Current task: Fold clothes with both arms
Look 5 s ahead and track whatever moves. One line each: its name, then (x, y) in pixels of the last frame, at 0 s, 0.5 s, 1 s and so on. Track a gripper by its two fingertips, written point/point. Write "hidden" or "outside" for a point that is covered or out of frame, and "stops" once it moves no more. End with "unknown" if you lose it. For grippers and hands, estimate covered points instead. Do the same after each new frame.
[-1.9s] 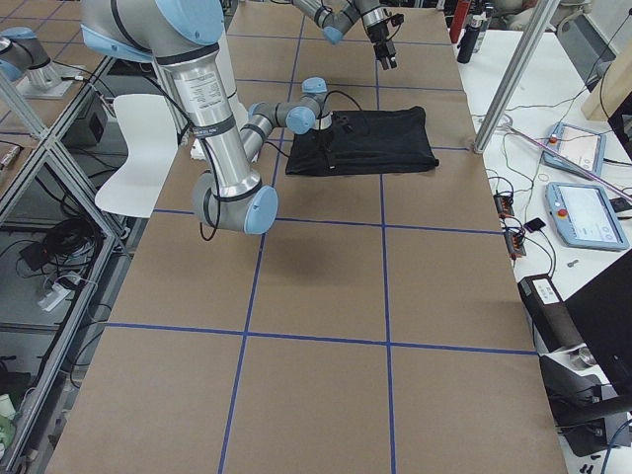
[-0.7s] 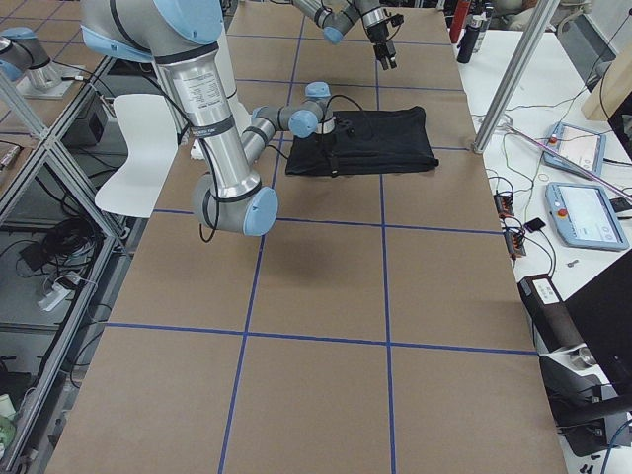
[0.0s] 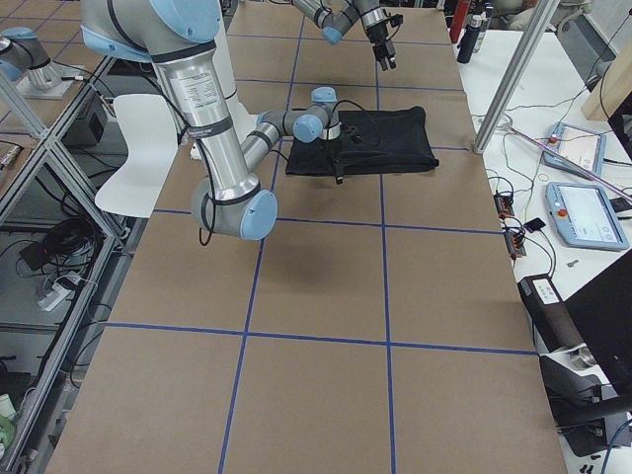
robot's left gripper: (385, 71)/(392, 69) (385, 71)/(392, 69) (385, 71)/(392, 70) (385, 71)/(392, 69) (384, 72)/(392, 70) (385, 71)/(392, 70) (385, 71)/(392, 70) (385, 71)/(392, 70) (382, 70)/(389, 67) (370, 69)/(376, 66) (338, 89)/(346, 87)
robot's right gripper: (332, 171)/(339, 183) (333, 170)/(340, 182) (335, 164)/(342, 177) (344, 160)/(352, 173) (361, 157)/(369, 169) (372, 160)/(380, 172) (379, 169)/(387, 181) (383, 168)/(392, 182) (380, 152)/(388, 167) (365, 133)/(369, 152) (349, 121)/(349, 142)

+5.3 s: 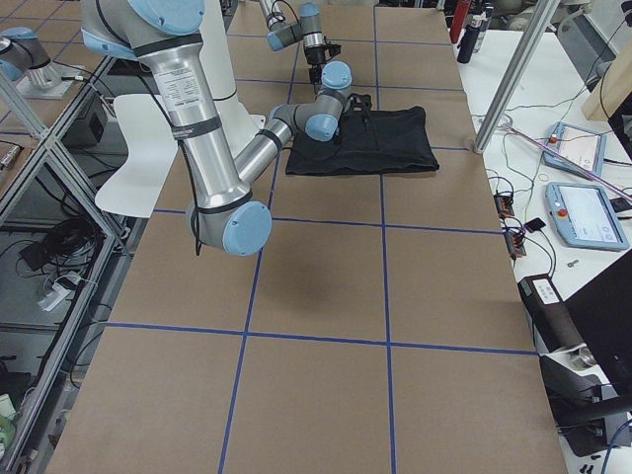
robot's left gripper: (318, 95)/(325, 94) (303, 98)/(309, 98) (297, 105)/(304, 105) (293, 108)/(299, 109) (291, 112)/(297, 114) (292, 114)/(297, 116) (294, 116)/(296, 117) (296, 114)/(296, 114) stops
robot's right gripper: (340, 120)/(339, 142) (333, 117)/(331, 140) (333, 117)/(330, 140) (332, 117)/(329, 140) (331, 116)/(329, 140) (332, 117)/(329, 140) (332, 117)/(329, 141) (331, 120)/(328, 144) (321, 124)/(314, 146) (307, 140)/(299, 160) (302, 147)/(294, 166)

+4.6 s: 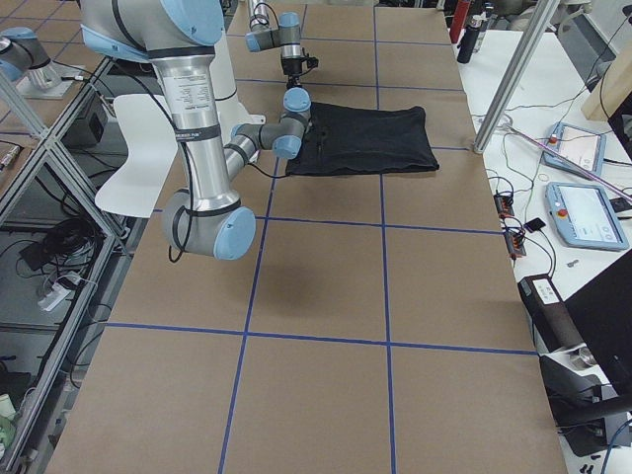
robot's right gripper: (305, 142)/(297, 161) (301, 149)/(294, 167) (299, 153)/(291, 171) (298, 155)/(290, 173) (298, 156)/(290, 173) (296, 159)/(290, 173) (295, 162)/(291, 170) (295, 162)/(293, 165) (295, 159)/(295, 160) (286, 157)/(285, 157) (272, 154)/(272, 155)

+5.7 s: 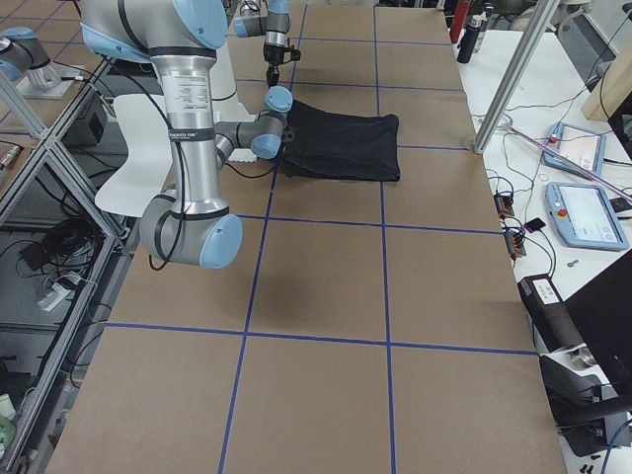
black garment: (337, 141) (345, 142) (353, 144) (359, 145) (364, 146) stops
robot's left gripper: (271, 98)/(271, 98) (288, 86)/(288, 86) (333, 86)/(333, 86) (376, 86)/(376, 86) (387, 92)/(387, 92) (391, 98)/(391, 98) (392, 97)/(395, 98) (394, 89)/(401, 90) (387, 78)/(392, 80) (390, 49)/(392, 54) (398, 24)/(398, 33)
robot's right gripper: (255, 146)/(255, 146) (287, 137)/(287, 138) (322, 129)/(322, 130) (356, 139)/(356, 140) (377, 148)/(377, 149) (383, 147)/(383, 148) (398, 142)/(391, 154) (404, 131)/(392, 151) (408, 132)/(397, 154) (417, 173)/(413, 197) (408, 210)/(412, 235)

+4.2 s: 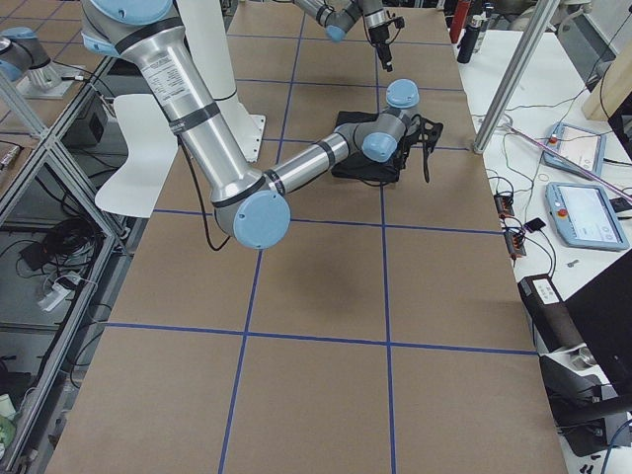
robot's left gripper: (385, 70)/(389, 72) (394, 38)/(395, 45) (400, 18)/(400, 27) (405, 10)/(401, 20) (398, 9)/(395, 19) outside/(384, 9) outside outside stops
robot's right gripper: (412, 144)/(402, 167) (415, 187)/(415, 210) (405, 220)/(409, 246) (399, 246)/(401, 275) (394, 264)/(395, 295) (376, 277)/(380, 309) (369, 279)/(373, 311) (357, 279)/(360, 312) (340, 291)/(341, 324) (341, 305)/(343, 340) (339, 303)/(340, 339)

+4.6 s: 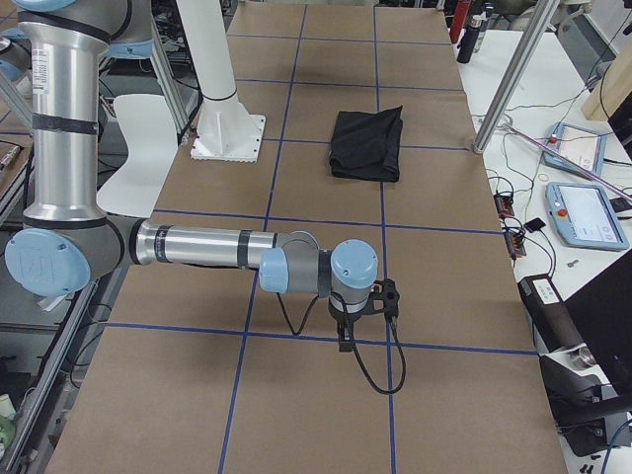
robot's right gripper: (342, 307)/(343, 342) (336, 300)/(337, 336) (325, 301)/(325, 337) (324, 303)/(323, 340) (327, 302)/(326, 338) (331, 301)/(329, 337) (348, 301)/(346, 338) (354, 302)/(352, 338) (354, 302)/(352, 338) (353, 302)/(352, 339) (354, 310)/(353, 346)

